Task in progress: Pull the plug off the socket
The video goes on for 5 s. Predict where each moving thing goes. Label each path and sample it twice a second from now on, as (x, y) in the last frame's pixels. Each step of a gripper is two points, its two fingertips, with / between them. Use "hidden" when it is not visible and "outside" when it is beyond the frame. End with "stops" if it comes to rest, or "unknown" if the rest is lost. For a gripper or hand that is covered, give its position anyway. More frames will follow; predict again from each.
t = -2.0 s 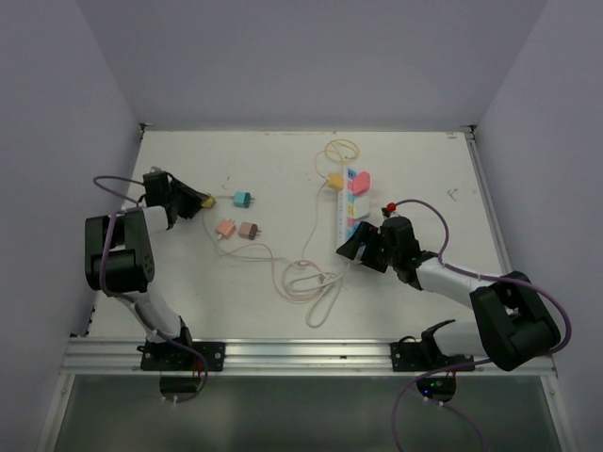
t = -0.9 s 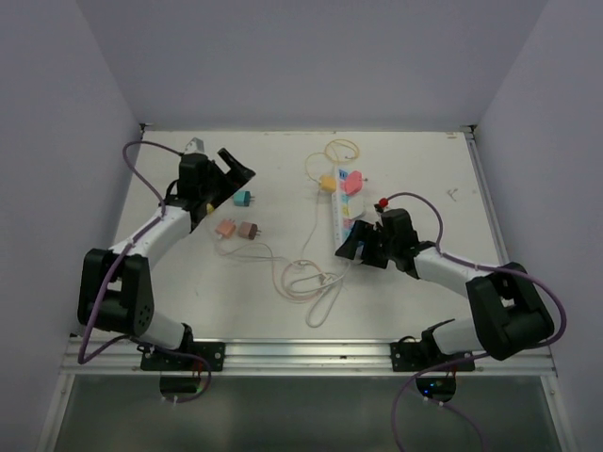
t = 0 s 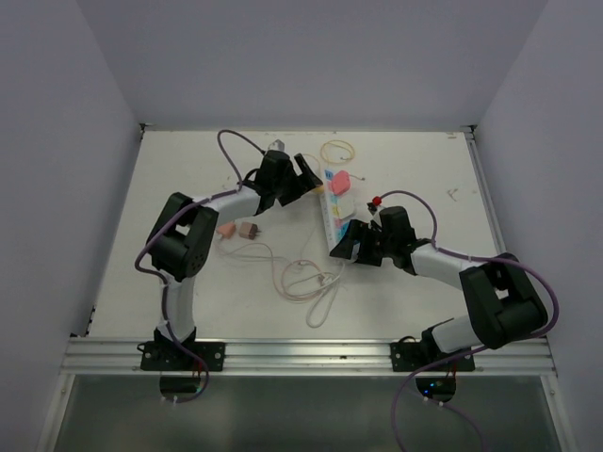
orange charger plug: (316, 186) (315, 186) (313, 186) (308, 187) (304, 174) (273, 172) (250, 197) (247, 211) (248, 214) (249, 215) hidden
robot's left gripper: (300, 195)/(320, 182) (309, 186)/(320, 178) (311, 185)/(317, 180) (303, 187)/(308, 182) (300, 175)/(305, 170) (270, 170)/(275, 165) (243, 197)/(249, 192) (237, 208)/(248, 198) (228, 208)/(248, 191) (221, 201)/(242, 184) (243, 205)/(267, 191)

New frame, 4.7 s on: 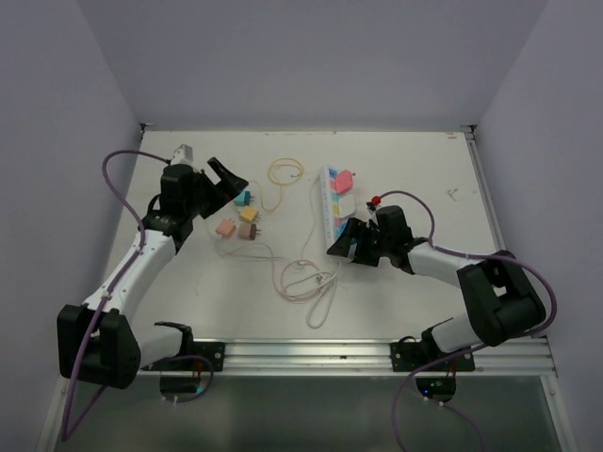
white power strip: (331, 210) (329, 211) (325, 212) (320, 214) (317, 215) (315, 216) (309, 219) (305, 221) stops
blue plug adapter: (348, 229) (346, 229) (342, 230) (337, 231) (335, 231) (334, 235) (329, 241) (324, 242) stops
white plug adapter: (347, 205) (344, 205) (340, 206) (333, 206) (330, 207) (329, 210) (323, 215) (319, 215) stops
pink plug adapter: (344, 182) (341, 182) (334, 182) (325, 182) (321, 183) (321, 186) (318, 190) (314, 191) (312, 191) stops
robot's left gripper: (224, 199)/(246, 183) (254, 209)/(278, 196) (292, 220)/(316, 209) (304, 220)/(322, 209) (310, 217)/(318, 212) (311, 222)/(319, 217) (301, 221)/(310, 217) (297, 221)/(306, 218) (295, 222)/(304, 219) stops
robot's right gripper: (331, 254)/(350, 260) (329, 255)/(349, 261) (325, 256)/(346, 260) (321, 257)/(340, 260) (319, 257)/(338, 260) (322, 263)/(344, 266) (331, 270)/(356, 273) (325, 253)/(345, 256) (319, 247)/(333, 251) (315, 245)/(322, 246) (314, 244)/(318, 245)

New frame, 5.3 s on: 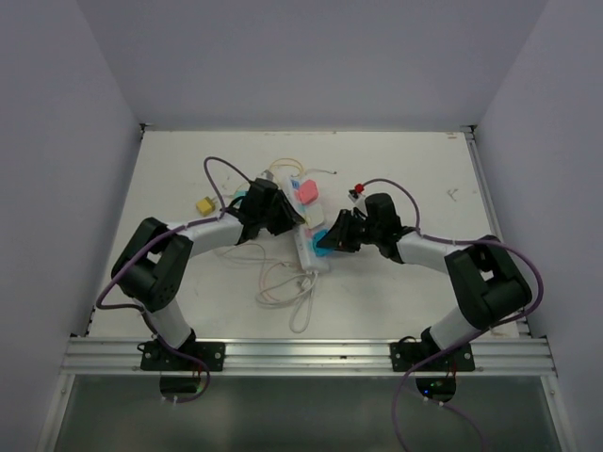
blue plug adapter: (322, 242) (331, 235) (352, 230) (357, 233) stops
white plug adapter: (315, 216) (304, 212) (304, 212) (304, 212) (306, 213) (308, 215) (314, 219) (317, 220) (319, 222) (327, 217) (357, 210)
robot's left gripper: (293, 225)/(301, 220) (282, 219)/(291, 215) (282, 219)/(291, 215) (282, 219)/(291, 215) (283, 219)/(292, 215) (286, 220)/(294, 217) (292, 225)/(301, 222) stops
robot's right gripper: (319, 243)/(322, 245) (326, 237)/(329, 238) (354, 228)/(358, 230) (351, 232)/(354, 234) (354, 223)/(375, 235) (349, 219)/(372, 228) (319, 216)/(335, 225) (313, 220)/(316, 222) (317, 221)/(319, 223) (325, 216)/(327, 218) (365, 205)/(367, 208)

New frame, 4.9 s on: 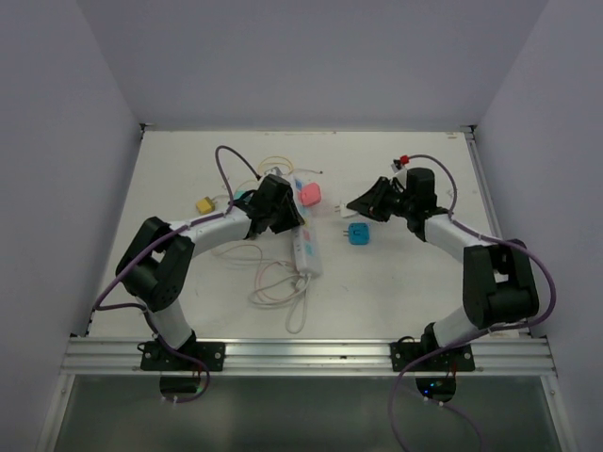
white plug adapter: (350, 208) (378, 216) (379, 219) stops
pink plug adapter: (311, 194) (311, 194) (312, 195) (312, 195) (313, 195) (313, 196) (317, 197) (320, 195) (336, 186) (374, 175) (395, 193)
robot's right gripper: (349, 206)/(351, 208) (376, 211)/(378, 214) (376, 211)/(385, 222) (387, 205)/(405, 220) (343, 191)/(360, 203) (318, 188)/(333, 199) (315, 197)/(323, 203) (316, 198)/(318, 200) (323, 197)/(325, 199) (369, 176)/(371, 178) (400, 195)/(402, 199)

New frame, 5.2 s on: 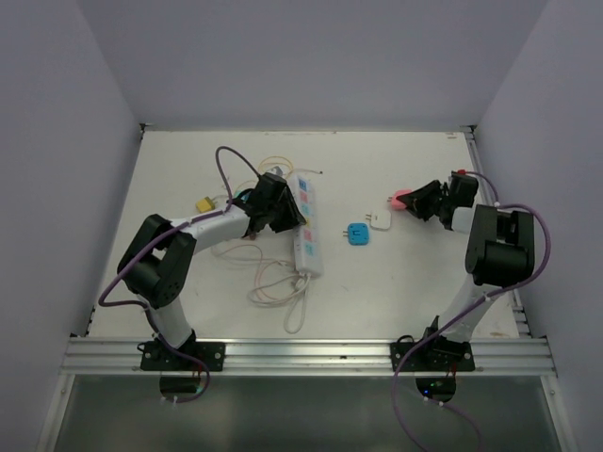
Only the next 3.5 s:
white power strip: (305, 224) (305, 224) (310, 228) (319, 228) stops
robot's left gripper: (294, 226)/(303, 222) (295, 226)/(304, 223) (299, 228)/(308, 224) (305, 230)/(321, 224) (284, 219)/(313, 212) (181, 130)/(222, 122) (63, 162)/(110, 147) (47, 190)/(93, 170)
robot's right gripper: (399, 198)/(400, 202) (395, 190)/(406, 210) (415, 198)/(436, 219) (416, 194)/(438, 215) (428, 179)/(453, 200) (475, 158)/(516, 176) (502, 182)/(555, 194) (495, 191)/(548, 200)

